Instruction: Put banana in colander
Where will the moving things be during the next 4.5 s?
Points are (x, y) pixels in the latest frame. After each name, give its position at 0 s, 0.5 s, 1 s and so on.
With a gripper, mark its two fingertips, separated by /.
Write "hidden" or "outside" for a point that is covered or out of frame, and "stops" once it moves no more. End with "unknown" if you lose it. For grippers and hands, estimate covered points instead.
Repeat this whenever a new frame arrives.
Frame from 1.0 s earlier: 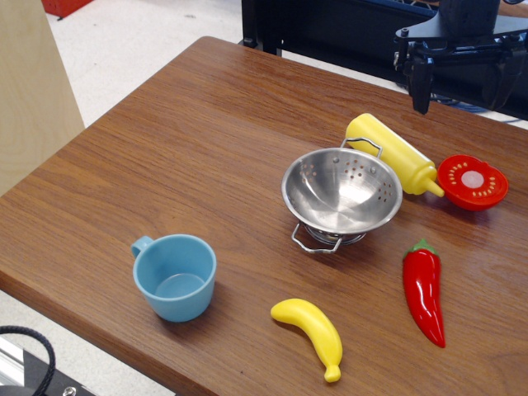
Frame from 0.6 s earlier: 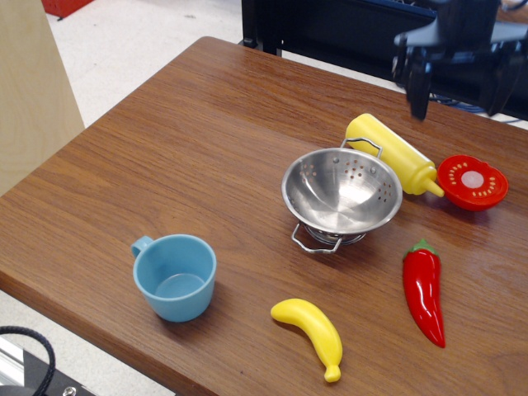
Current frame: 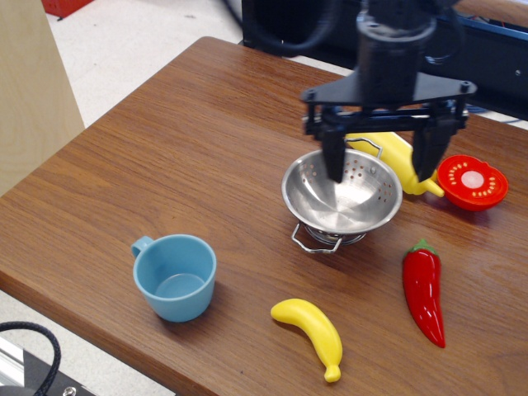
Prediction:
yellow toy banana: (316, 332) (316, 332) (316, 332) (316, 332) (316, 332) (318, 331) (329, 328) (386, 246) (383, 150) (342, 195)
black robot gripper: (336, 181)/(423, 180) (282, 239)/(371, 244) (257, 277)/(344, 289) (261, 310)/(348, 318) (278, 337)/(365, 341) (288, 353)/(365, 357) (315, 350)/(356, 352) (369, 269)/(413, 268) (370, 177)/(408, 172) (322, 174)/(385, 166)

